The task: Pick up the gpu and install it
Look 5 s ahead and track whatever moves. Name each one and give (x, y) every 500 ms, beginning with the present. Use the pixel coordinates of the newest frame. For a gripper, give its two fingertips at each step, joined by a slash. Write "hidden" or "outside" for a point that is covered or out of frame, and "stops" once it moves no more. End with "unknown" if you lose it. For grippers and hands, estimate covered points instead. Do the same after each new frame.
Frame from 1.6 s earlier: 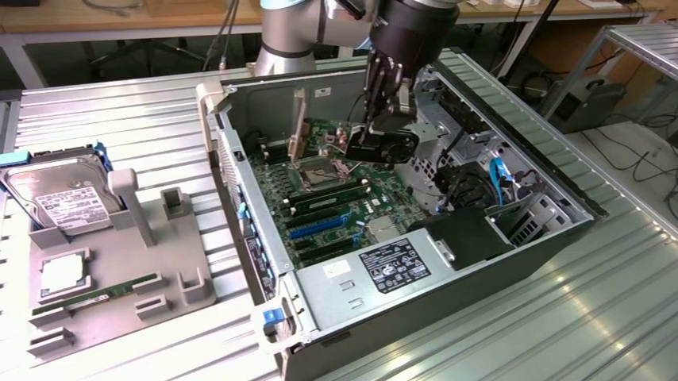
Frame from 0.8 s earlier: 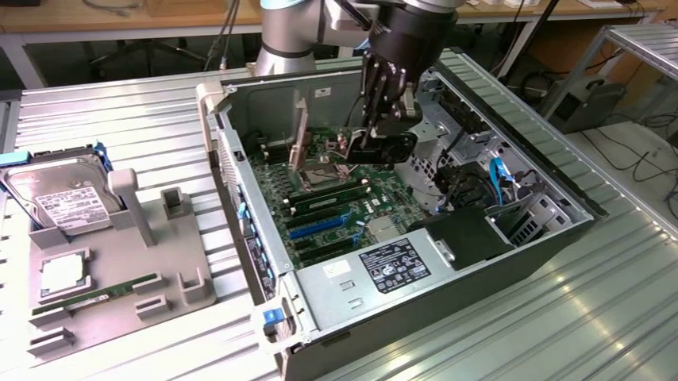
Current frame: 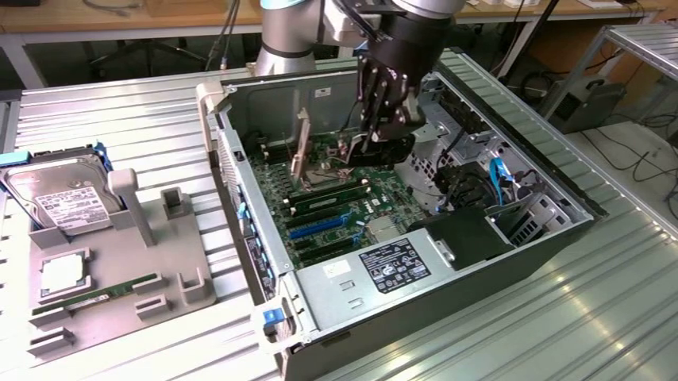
graphics card with black cooler: (356, 150) (353, 153) (349, 157) (344, 163) (341, 172) (339, 181) (334, 188) (331, 191) stops
gripper: (365, 141)/(370, 150) (360, 144)/(365, 153) (356, 147)/(360, 156) (351, 154)/(355, 163) (348, 163)/(352, 173) (347, 172)/(351, 182) (341, 179)/(346, 189) (337, 184)/(342, 194) (336, 187)/(341, 197) stops

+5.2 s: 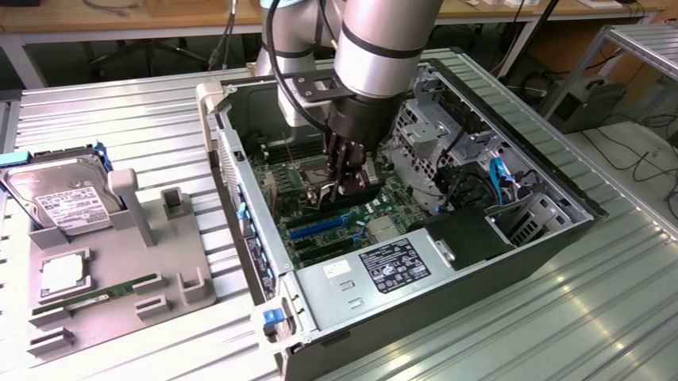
graphics card with black cooler: (327, 195) (327, 195) (326, 197) (324, 198) (323, 200) (321, 202) (320, 203) (320, 205) (320, 208) stops
gripper: (334, 189)/(339, 198) (334, 190)/(339, 199) (334, 191)/(338, 200) (331, 192)/(335, 201) (330, 193)/(334, 203) (327, 197)/(332, 206) (327, 198)/(331, 207) (326, 201)/(330, 210) (325, 203)/(329, 213) stops

